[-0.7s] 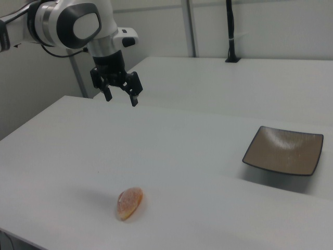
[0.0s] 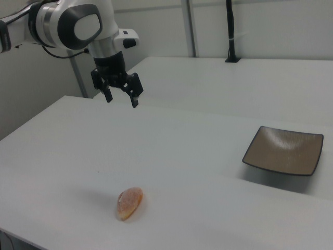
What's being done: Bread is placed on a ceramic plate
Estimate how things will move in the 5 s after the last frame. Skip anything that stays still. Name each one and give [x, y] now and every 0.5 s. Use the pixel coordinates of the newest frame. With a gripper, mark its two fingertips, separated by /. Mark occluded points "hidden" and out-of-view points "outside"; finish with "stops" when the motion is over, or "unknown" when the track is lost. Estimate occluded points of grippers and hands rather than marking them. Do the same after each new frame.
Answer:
oval bread roll: [130, 203] [130, 203] [130, 203] [130, 203] [130, 203] [130, 203] [130, 203] [130, 203] [131, 204] [134, 189] [149, 168]
gripper: [135, 106]/[112, 101] [135, 107]/[112, 102] [131, 122]/[107, 117] [116, 147]/[91, 142] [115, 182]/[91, 176] [131, 192]/[107, 187] [139, 198]/[116, 194] [141, 205]/[120, 202] [138, 207]/[128, 205] [137, 199]/[132, 199] [144, 165]/[140, 164]

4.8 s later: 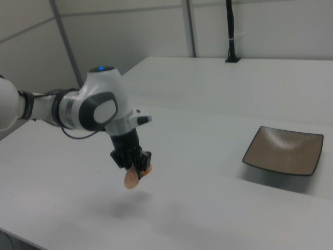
oval bread roll: [137, 172] [167, 161] [196, 150] [225, 142] [250, 141] [272, 142] [274, 145] [276, 149] [278, 152] stops
gripper: [141, 180]/[136, 179] [154, 151]/[149, 150] [190, 149]/[183, 149] [236, 143]/[230, 144] [262, 136]/[257, 137] [279, 140]/[273, 141] [288, 143]/[272, 147] [293, 136]/[267, 142] [286, 106]/[258, 112] [237, 88]/[208, 84] [170, 89]/[147, 75]

